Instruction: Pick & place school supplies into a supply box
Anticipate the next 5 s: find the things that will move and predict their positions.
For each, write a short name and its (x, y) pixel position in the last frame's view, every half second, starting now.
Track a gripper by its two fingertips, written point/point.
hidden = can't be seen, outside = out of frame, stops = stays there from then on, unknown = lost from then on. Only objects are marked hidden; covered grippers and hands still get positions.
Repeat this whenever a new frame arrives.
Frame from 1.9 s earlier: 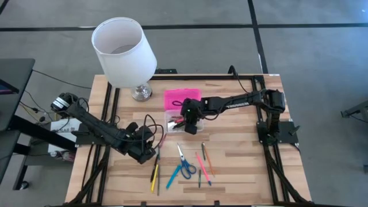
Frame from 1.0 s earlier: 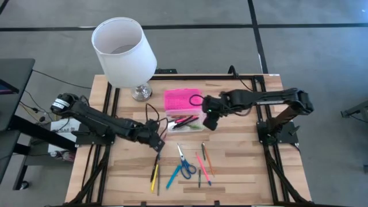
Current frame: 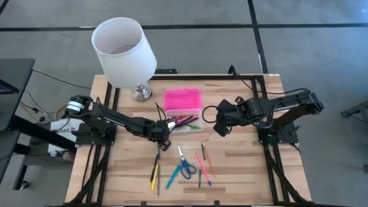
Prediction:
robot's left gripper: (162, 137)/(165, 140) (161, 139)/(164, 142) (158, 139)/(161, 143) (153, 142)/(156, 145) (153, 142)/(156, 146) (154, 143)/(155, 144) (154, 141)/(155, 142) (157, 141)/(157, 141) (157, 141)/(157, 141) (160, 141)/(159, 142) (175, 123)/(175, 123)

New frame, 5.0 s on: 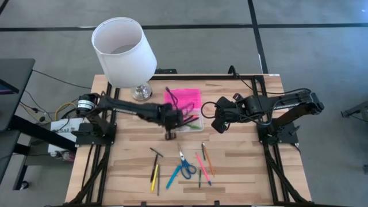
robot's left gripper: (175, 123)/(175, 123) (174, 118)/(174, 119) (173, 117)/(174, 119) (173, 120)/(173, 123) (165, 117)/(165, 121) (163, 118)/(164, 122) (163, 118)/(164, 122) (163, 118)/(164, 122) (163, 121)/(164, 125) (163, 124)/(164, 128) (163, 125)/(164, 129)
robot's right gripper: (218, 113)/(221, 110) (217, 115)/(220, 111) (217, 119)/(220, 116) (212, 141)/(214, 138) (209, 152)/(211, 150) (209, 159)/(212, 157) (207, 161)/(210, 160) (213, 160)/(214, 159) (217, 160)/(217, 159) (229, 154)/(230, 154) (230, 153)/(230, 152)

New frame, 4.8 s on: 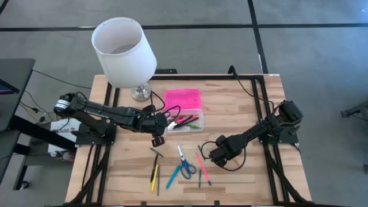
orange pencil: (214, 157) (214, 157) (211, 155) (202, 140) (188, 121) (184, 117) stops
robot's left gripper: (163, 124)/(164, 128) (163, 125)/(164, 129) (162, 124)/(163, 128) (153, 124)/(155, 128) (148, 128)/(150, 131) (144, 129)/(146, 132) (143, 128)/(146, 131) (143, 129)/(146, 132) (151, 136)/(152, 140) (157, 147)/(157, 151) (154, 150)/(153, 154)
robot's right gripper: (230, 153)/(231, 152) (229, 152)/(230, 152) (223, 147)/(223, 147) (207, 133)/(207, 133) (191, 117)/(191, 117) (187, 120)/(187, 120) (187, 121)/(187, 119) (187, 120)/(188, 117) (198, 112)/(199, 109) (218, 112)/(220, 109) (225, 119)/(227, 116)

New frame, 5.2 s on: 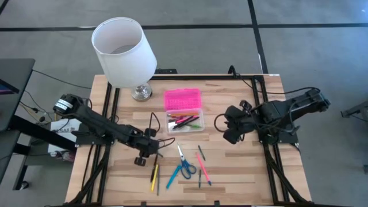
dark teal crayon: (156, 152) (156, 152) (156, 152) (157, 151) hidden hidden hidden hidden hidden (175, 115) (175, 118)
robot's left gripper: (154, 150)/(153, 153) (157, 148)/(156, 151) (157, 151)/(155, 154) (157, 148)/(157, 149) (156, 143)/(156, 144) (157, 144)/(157, 146) (158, 144)/(158, 145) (166, 142)/(166, 142) (173, 119)/(173, 119) (174, 114)/(174, 115) (177, 113)/(178, 116)
robot's right gripper: (226, 123)/(227, 119) (227, 130)/(229, 127) (228, 132)/(229, 129) (227, 130)/(229, 127) (227, 128)/(228, 125) (226, 127)/(228, 124) (226, 127)/(228, 124) (226, 126)/(228, 123) (223, 126)/(225, 123) stops

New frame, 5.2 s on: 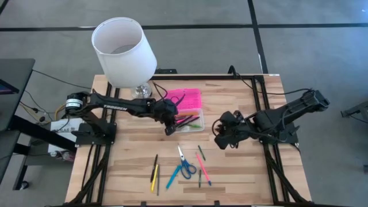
robot's left gripper: (176, 120)/(177, 124) (170, 127)/(171, 131) (166, 128)/(168, 132) stops
robot's right gripper: (216, 129)/(218, 126) (207, 137)/(209, 135) (203, 146)/(206, 144) (202, 153)/(204, 151) (202, 152)/(204, 150) (202, 154)/(204, 152) (210, 154)/(211, 154) (218, 155)/(218, 155) (219, 155)/(219, 155) (216, 151)/(217, 150) (214, 144)/(214, 144)

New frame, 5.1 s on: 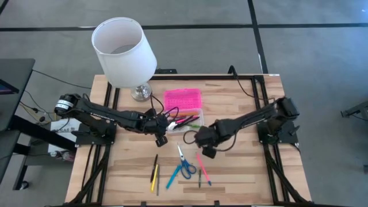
black pen: (154, 168) (154, 168) (154, 168) (154, 168) (154, 168) (154, 168) (154, 168) (154, 168) (154, 168) (152, 168) (149, 159)
robot's left gripper: (165, 126)/(167, 130) (164, 128)/(166, 131) (162, 132)/(164, 136) (160, 134)/(163, 137) (157, 145)/(159, 148) (150, 153)/(154, 155) (152, 160)/(156, 162) (154, 160)/(157, 162) (153, 160)/(156, 162) (151, 160)/(153, 161) (151, 155)/(152, 155)
robot's right gripper: (211, 141)/(211, 141) (195, 124)/(195, 123) (194, 121)/(194, 121) (194, 117)/(195, 115) (194, 117)/(196, 112) (203, 109)/(205, 105) stops

